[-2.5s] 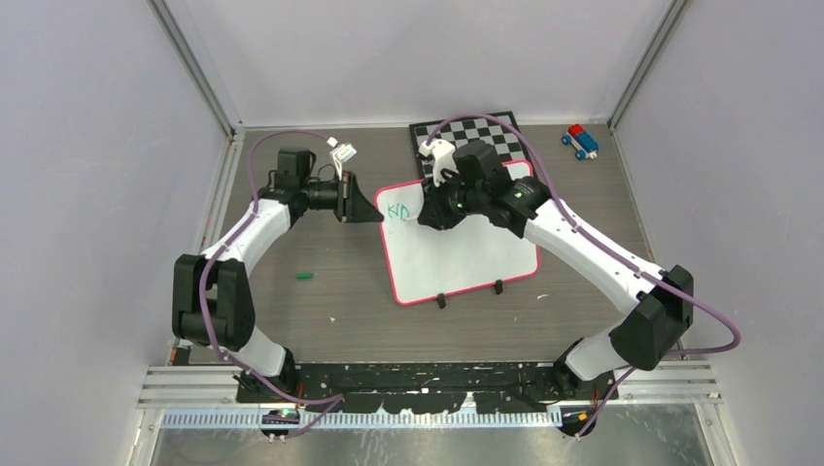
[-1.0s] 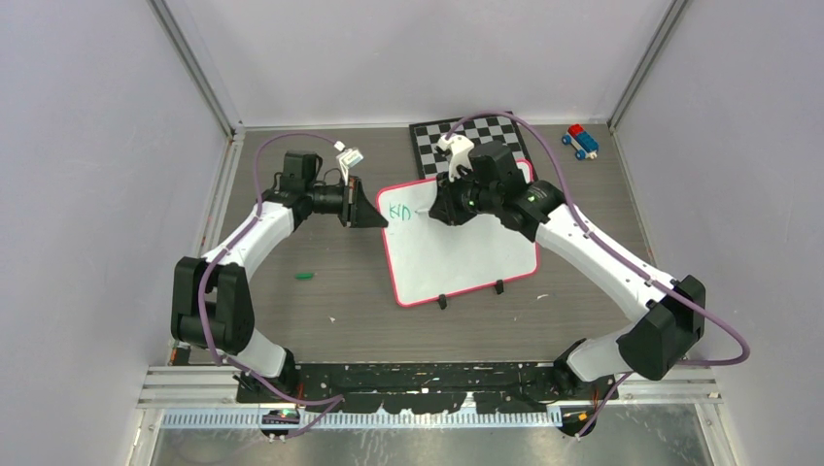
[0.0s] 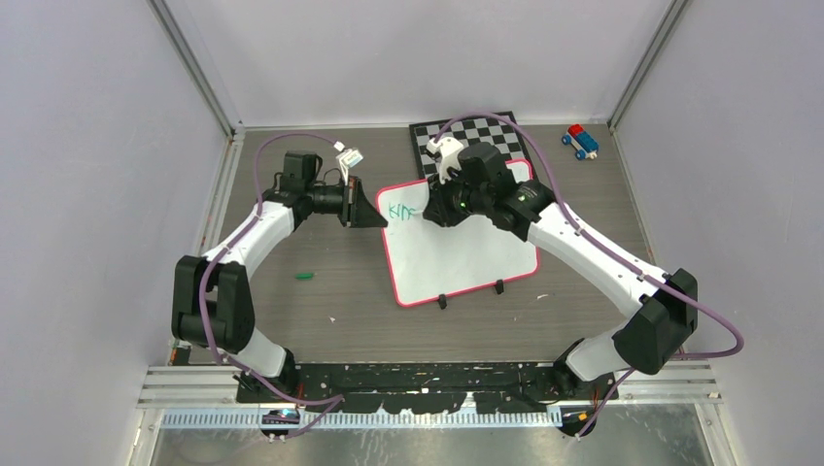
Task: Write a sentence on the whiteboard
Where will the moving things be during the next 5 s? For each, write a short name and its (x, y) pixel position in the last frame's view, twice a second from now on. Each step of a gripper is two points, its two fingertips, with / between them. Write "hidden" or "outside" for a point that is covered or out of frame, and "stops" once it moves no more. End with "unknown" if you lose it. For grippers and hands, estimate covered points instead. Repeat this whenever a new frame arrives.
green whiteboard marker: (424, 215) (429, 212) (429, 197) (431, 216) (434, 213) (434, 210) (434, 214) (435, 208) (438, 208) (440, 212) (442, 205)
robot's right gripper: (427, 214)/(431, 211) (432, 211)/(436, 209) (433, 196)/(437, 193) (434, 215)/(438, 213) (436, 211)/(440, 209) (437, 209)/(441, 206) (437, 213)/(440, 211) (441, 201)/(445, 199) (442, 212)/(446, 210) (445, 210)/(449, 208) (447, 202)/(451, 200)

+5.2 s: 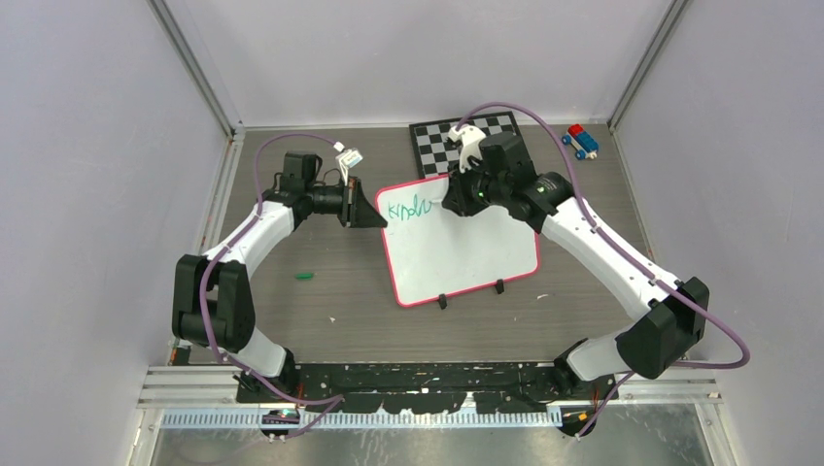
green whiteboard marker: (443, 203) (445, 206) (446, 208) (447, 206) (448, 205) (450, 210) (446, 217) (457, 203) stops
robot's right gripper: (445, 203)/(449, 201) (447, 215)/(450, 213) (449, 209)/(453, 207) (454, 203)/(458, 201) (450, 205)/(454, 203) (458, 206)/(462, 205) (448, 217)/(452, 215) (463, 198)/(467, 197) (461, 200)/(465, 198) (455, 204)/(459, 202) (462, 205)/(466, 203)

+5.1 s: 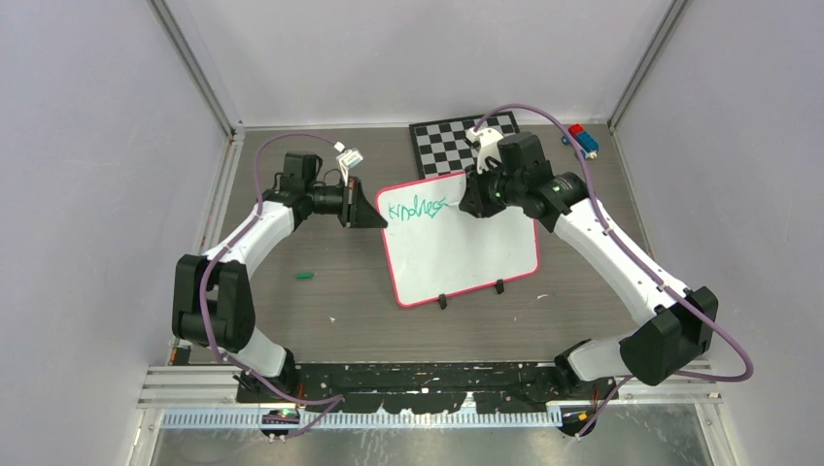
green whiteboard marker: (460, 206) (456, 211) (451, 214) (464, 211) (475, 212) (473, 209) (470, 204) (473, 201) stops
robot's right gripper: (463, 206)/(467, 204) (461, 213)/(465, 211) (452, 213)/(455, 211) (466, 210)/(470, 208) (483, 216)/(486, 214) (474, 208)/(478, 207) (473, 205)/(476, 203) (476, 202)/(480, 200) (485, 196)/(489, 195) stops

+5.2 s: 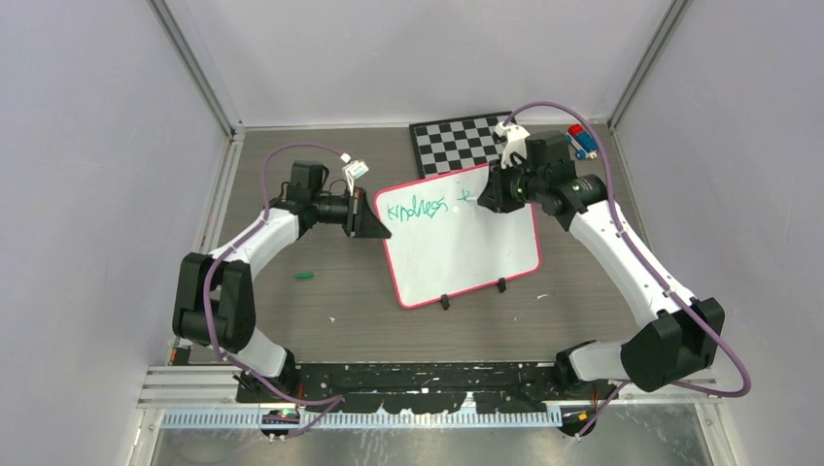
green whiteboard marker: (479, 201) (482, 200) (484, 199) (487, 198) (489, 199) (484, 200) (467, 211) (444, 226) (422, 241) stops
robot's right gripper: (481, 201)/(485, 200) (486, 204)/(490, 202) (489, 199)/(494, 198) (490, 199)/(494, 198) (494, 199)/(498, 197) (488, 197)/(492, 196) (463, 217)/(467, 215) (433, 252)/(436, 249) (423, 242)/(426, 239) stops

